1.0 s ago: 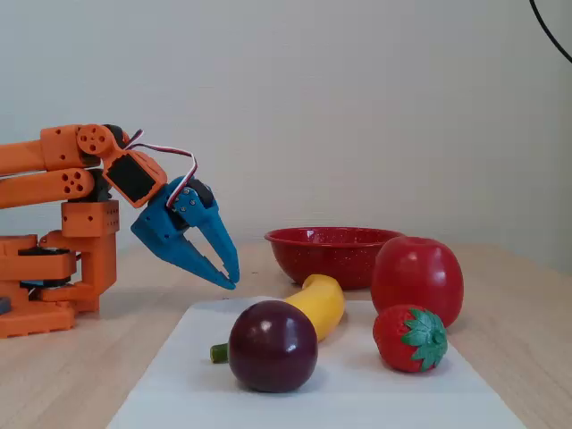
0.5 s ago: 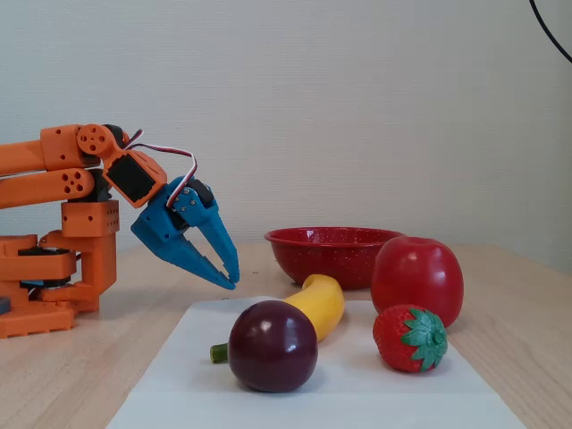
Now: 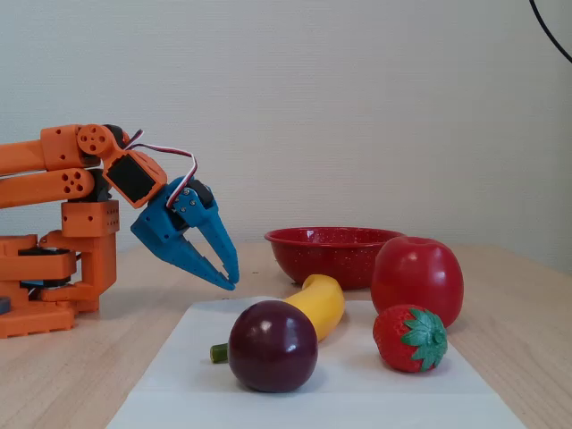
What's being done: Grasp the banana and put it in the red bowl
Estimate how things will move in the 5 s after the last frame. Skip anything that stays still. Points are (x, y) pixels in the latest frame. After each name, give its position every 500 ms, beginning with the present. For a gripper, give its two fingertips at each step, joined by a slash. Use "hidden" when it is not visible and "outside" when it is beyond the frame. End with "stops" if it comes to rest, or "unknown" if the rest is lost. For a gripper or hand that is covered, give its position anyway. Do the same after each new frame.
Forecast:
yellow banana: (296, 320) (296, 320) (296, 320) (296, 320) (296, 320) (296, 320) (296, 320) (278, 319) (242, 307) (245, 236) (296, 177)
blue robot gripper: (233, 289)/(236, 282) (205, 286)/(211, 280) (217, 247)/(230, 243) (236, 246)/(286, 237) (244, 271)/(355, 248) (246, 307)/(371, 286) (260, 324)/(387, 310) (277, 323)/(343, 330) (250, 307)/(303, 318) (256, 243)/(304, 264) (294, 178)/(349, 188)

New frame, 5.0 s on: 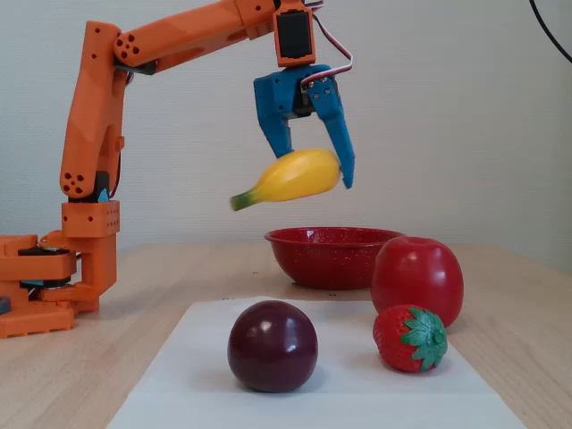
yellow banana: (296, 177) (307, 186) (318, 196) (324, 214) (328, 230) (326, 230) stops
blue robot gripper: (294, 178)/(349, 188) (303, 194)/(347, 192) (312, 210)/(346, 196) (308, 219)/(344, 203) (301, 219)/(337, 205) (291, 192)/(314, 181) (280, 165)/(291, 156) (276, 194)/(279, 186) (280, 234)/(281, 225) (277, 241)/(278, 233) (244, 277)/(247, 270)

